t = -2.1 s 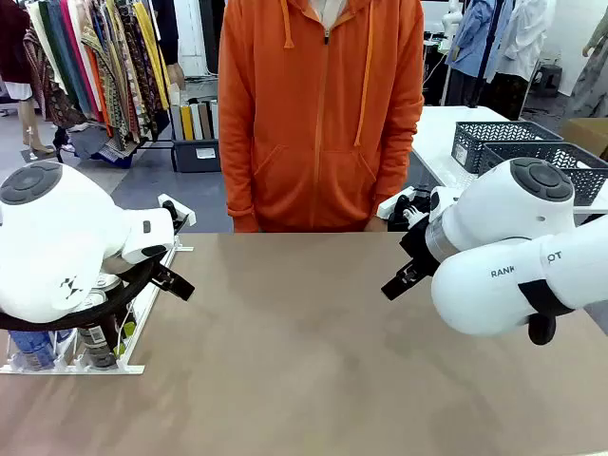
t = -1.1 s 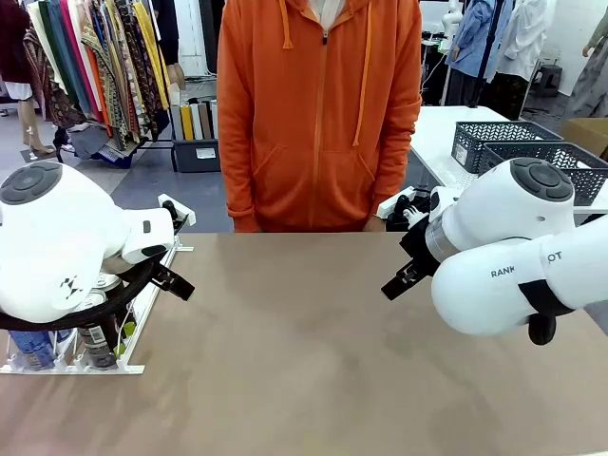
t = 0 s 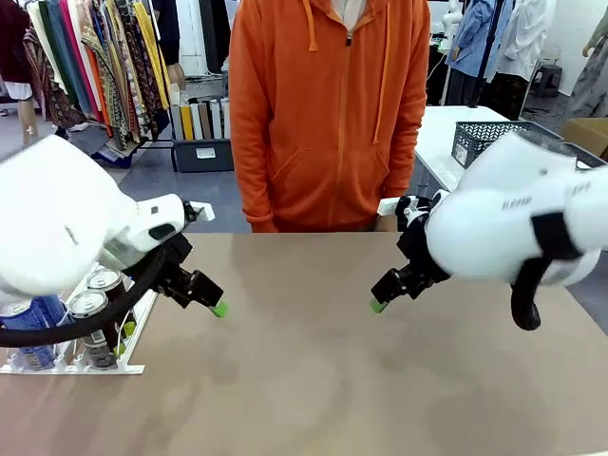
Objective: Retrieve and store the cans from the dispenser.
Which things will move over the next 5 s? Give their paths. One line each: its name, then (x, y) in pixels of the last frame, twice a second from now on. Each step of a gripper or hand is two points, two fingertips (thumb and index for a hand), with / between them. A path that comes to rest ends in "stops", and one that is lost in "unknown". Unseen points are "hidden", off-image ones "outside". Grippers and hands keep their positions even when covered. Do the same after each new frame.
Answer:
dark gray plastic basket: (543, 174) (543, 174) (543, 174) (543, 174) (549, 172) (534, 218) (501, 267) (489, 288) stops
hand on the left: outside outside (457, 199)/(459, 214) (510, 170)/(527, 184) (515, 161)/(537, 172) (475, 186)/(492, 202) (434, 217)/(437, 237) outside outside outside outside
hand on the right: (376, 232)/(384, 241) (413, 212)/(422, 217) (452, 177)/(461, 180) (481, 151)/(488, 155) (488, 145)/(495, 144) (492, 177)/(507, 174) (487, 214)/(511, 217) (454, 229)/(477, 235) (404, 229)/(418, 237) (371, 230)/(380, 239) (367, 232)/(375, 241)
robot's left gripper: (223, 311)/(191, 304) (106, 195)/(105, 225) outside outside outside outside (45, 256)/outside (55, 262)/(3, 258) (95, 301)/(44, 301) (115, 308)/(65, 309) (117, 313)/(67, 313)
robot's right gripper: (408, 299)/(373, 306) (472, 219)/(477, 188) outside outside outside stops

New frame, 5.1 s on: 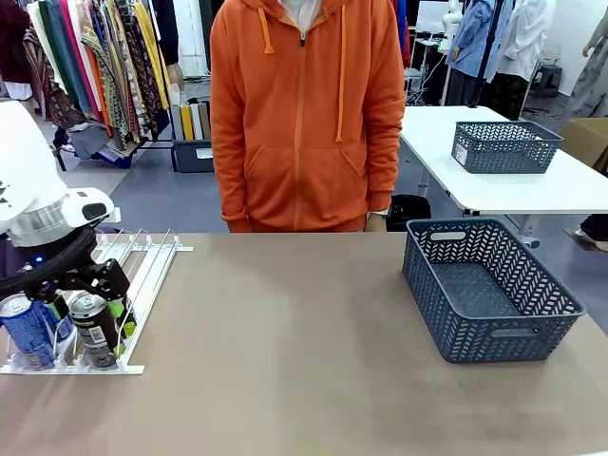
black and lime soda can: (96, 329) (96, 329) (95, 330) (89, 326) (58, 308) (27, 289) (85, 275) (203, 264) (286, 268) (306, 278) (302, 290)
black and lime soda can: (113, 303) (113, 303) (113, 303) (112, 305) (106, 315) (99, 325) stops
hand on the right: (366, 232)/(374, 241) (369, 231)/(378, 241) (377, 229)/(384, 238) (383, 230)/(391, 238) (386, 230)/(394, 238) (389, 230)/(397, 238) (390, 230)/(398, 238) (390, 230)/(398, 238) (390, 230)/(398, 238) (388, 230)/(396, 238) (385, 228)/(392, 237)
robot's left gripper: (117, 314)/(68, 314) (114, 320)/(69, 318) (112, 323)/(80, 320) (110, 318)/(77, 316) (66, 281)/(25, 280) (3, 256)/outside (8, 264)/outside (168, 242)/(134, 236) (322, 275)/(297, 261) (318, 281)/(298, 265) (312, 289)/(293, 274)

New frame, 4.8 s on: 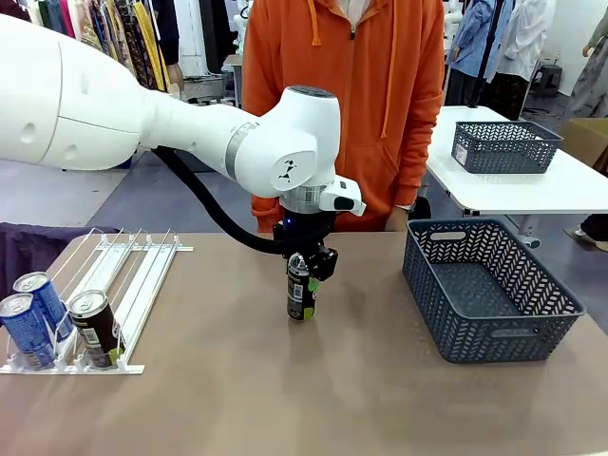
black and lime soda can: (302, 287) (303, 294) (303, 294) (303, 294) (304, 294) (362, 260) (455, 220) (474, 246) (478, 252) stops
hand on the left: outside outside outside (325, 205)/(325, 218) (321, 245)/(295, 261) (371, 238)/(363, 253) (448, 189)/(459, 199) (453, 202)/(463, 210) (320, 201)/(313, 211) outside outside
hand on the right: (386, 229)/(393, 237) (383, 227)/(390, 236) (383, 227)/(390, 236) (384, 228)/(391, 237) (387, 227)/(394, 236) (391, 227)/(398, 236) (395, 228)/(400, 236) (396, 227)/(402, 236) (381, 228)/(389, 237) (367, 230)/(375, 239) (361, 231)/(369, 240)
robot's left gripper: (313, 288)/(293, 273) (317, 290)/(291, 272) (319, 252)/(285, 234) (191, 164)/(159, 175) outside outside outside outside (72, 216)/(32, 233) (96, 280)/(50, 292) (111, 302)/(67, 313)

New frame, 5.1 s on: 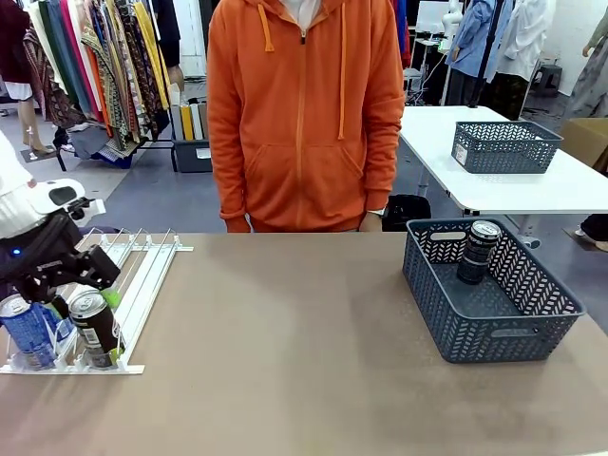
black and lime soda can: (97, 329) (97, 329) (97, 329) (95, 330) (91, 322) (74, 284) (46, 238) (65, 240) (161, 239) (266, 247) (288, 268)
hand on the right: (360, 231)/(369, 240) (366, 230)/(374, 239) (371, 228)/(380, 237) (386, 229)/(393, 237) (392, 229)/(399, 237) stops
robot's left gripper: (115, 305)/(70, 314) (118, 314)/(72, 320) (121, 316)/(74, 321) (115, 321)/(83, 324) (113, 320)/(80, 323) (95, 266)/(59, 269) (67, 226)/(27, 231) (71, 229)/(31, 234) (198, 231)/(166, 229) (285, 244)/(259, 237) (303, 265)/(278, 260)

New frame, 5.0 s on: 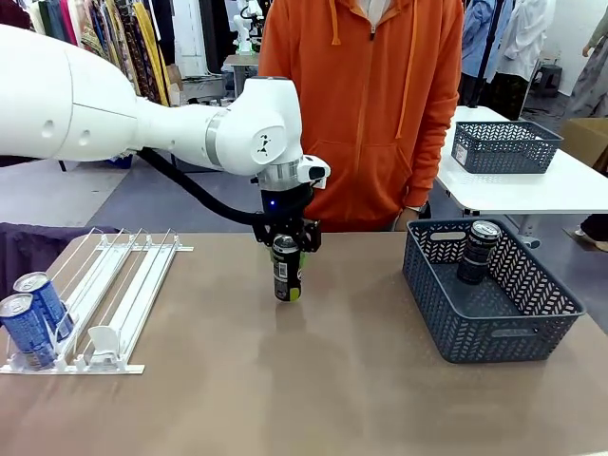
black and lime soda can: (288, 268) (290, 278) (292, 279) (293, 279) (297, 279) (314, 276) (380, 266) (447, 256) stops
hand on the left: outside outside outside (319, 231)/(312, 241) (316, 242)/(307, 256) (325, 249)/(319, 266) (389, 238)/(392, 252) (453, 227)/(465, 238) (369, 186)/(371, 198) outside outside
hand on the right: (396, 229)/(403, 237) (395, 229)/(403, 237) (395, 229)/(403, 237) (395, 229)/(402, 237) (397, 227)/(404, 236) (399, 226)/(406, 234) (399, 226)/(406, 234) (400, 225)/(406, 233) (382, 227)/(390, 236) (367, 229)/(376, 238) (368, 229)/(377, 238)
robot's left gripper: (303, 265)/(278, 260) (306, 275)/(281, 269) (313, 260)/(277, 252) (255, 197)/(213, 200) (49, 184)/(33, 225) outside outside outside outside outside outside

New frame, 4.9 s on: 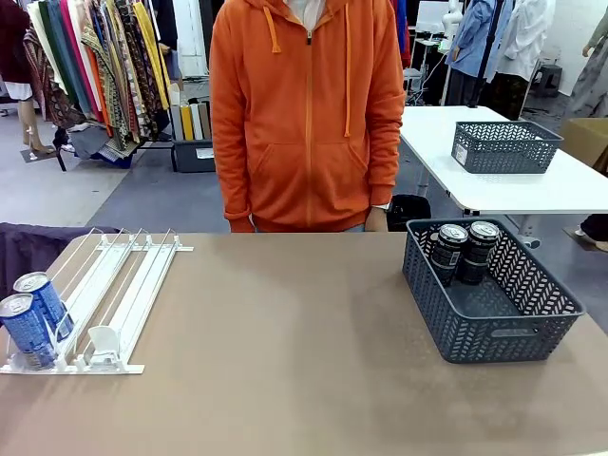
dark gray plastic basket: (491, 290) (491, 290) (491, 290) (492, 290) (519, 256) (538, 209) (540, 176) stops
black and lime soda can: (478, 252) (478, 252) (478, 252) (478, 252) (497, 223) (507, 188) (505, 165) (511, 164) stops
black and lime soda can: (447, 256) (447, 256) (447, 256) (447, 256) (477, 229) (503, 195) (513, 173) (521, 172) stops
blue soda can: (28, 332) (28, 332) (28, 332) (28, 332) (27, 332) (25, 330) (20, 321) (3, 300) hidden hidden (144, 231)
blue soda can: (46, 307) (46, 307) (46, 307) (46, 307) (46, 307) (46, 307) (44, 309) (38, 321) (29, 331) stops
hand on the left: outside outside (347, 220)/(349, 234) (397, 226)/(399, 252) (461, 212)/(469, 235) (504, 186)/(520, 199) (522, 165)/(541, 175) (482, 177)/(491, 194) (340, 228)/(335, 238) outside outside
hand on the right: (366, 230)/(374, 238) (388, 224)/(398, 230) (430, 220)/(443, 222) (474, 222)/(495, 230) (497, 197)/(521, 201) (492, 165)/(512, 165) (481, 146)/(495, 145) (463, 162)/(477, 162) (403, 227)/(411, 231) (389, 228)/(397, 234) (375, 229)/(384, 237)
robot's left gripper: outside (17, 293)/outside (36, 310)/outside (49, 321)/(9, 316) (52, 329)/(14, 324) (43, 328)/(18, 324) (38, 322)/(12, 318) outside outside outside (42, 219)/(11, 214)

